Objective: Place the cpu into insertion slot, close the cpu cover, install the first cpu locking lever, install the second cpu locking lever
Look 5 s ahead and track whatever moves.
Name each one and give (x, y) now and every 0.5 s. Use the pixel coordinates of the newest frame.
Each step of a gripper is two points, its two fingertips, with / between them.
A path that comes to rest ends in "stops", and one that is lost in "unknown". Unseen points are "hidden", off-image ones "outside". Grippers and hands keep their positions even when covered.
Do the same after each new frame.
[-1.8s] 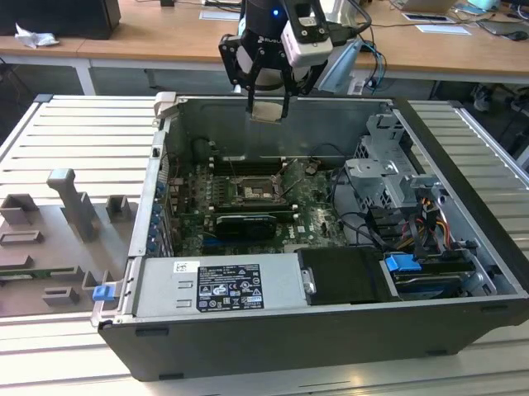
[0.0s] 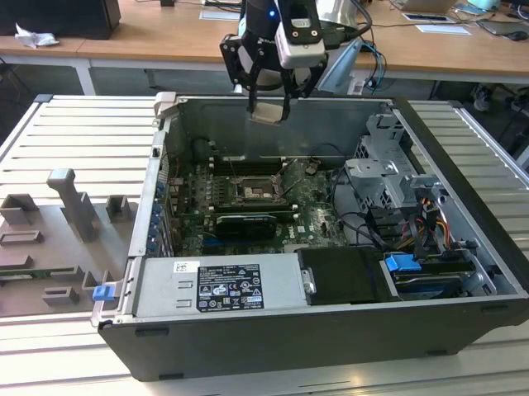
gripper: (283, 120)/(255, 114) (284, 121)/(256, 114) (284, 122)/(257, 114) (284, 123)/(257, 115) (284, 125)/(257, 116) (284, 125)/(258, 116) (284, 127)/(260, 116) (284, 128)/(260, 117) (284, 131)/(261, 119) stops

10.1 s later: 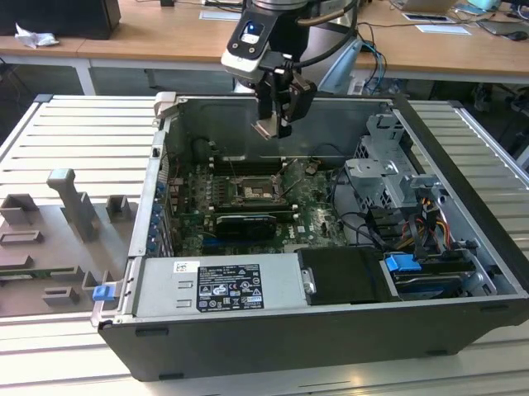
gripper: (282, 139)/(266, 123) (282, 140)/(267, 124) (282, 141)/(267, 125) (281, 141)/(268, 125) (281, 142)/(268, 126) (281, 143)/(269, 126) (281, 143)/(269, 127) (280, 144)/(269, 127) (280, 146)/(270, 129) stops

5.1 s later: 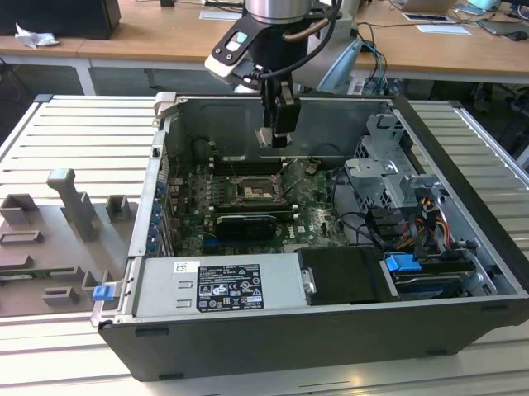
silver CPU chip: (273, 136) (273, 138) (273, 140) (272, 141) (272, 142) (272, 143) (271, 144) (268, 148) (265, 152) (264, 155) (264, 156)
gripper: (279, 150)/(272, 132) (278, 152)/(271, 135) (277, 155)/(272, 137) (277, 156)/(273, 138) (276, 156)/(272, 139) (275, 156)/(271, 139) (274, 157)/(270, 139) (269, 159)/(266, 142) (268, 164)/(265, 146) (267, 168)/(264, 150) (267, 169)/(264, 151)

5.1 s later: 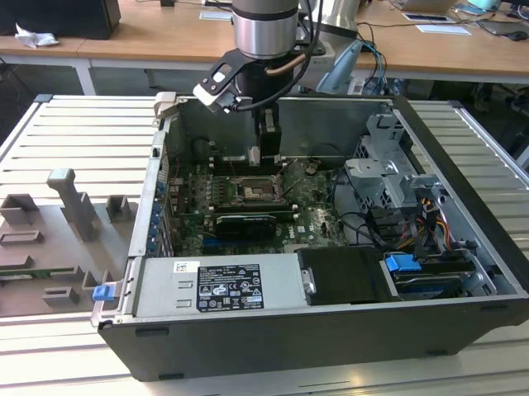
silver CPU chip: (264, 157) (264, 158) (264, 160) (264, 161) (264, 163) (263, 166) (262, 168) (262, 171) (261, 174) (261, 177) (260, 180)
gripper: (267, 169)/(264, 152) (267, 171)/(263, 153) (267, 172)/(263, 154) (266, 174)/(263, 156) (266, 176)/(262, 158) (265, 180)/(262, 162) (265, 184)/(262, 166) (264, 186)/(261, 169) (264, 187)/(261, 170) (263, 193)/(260, 175) (262, 195)/(259, 178)

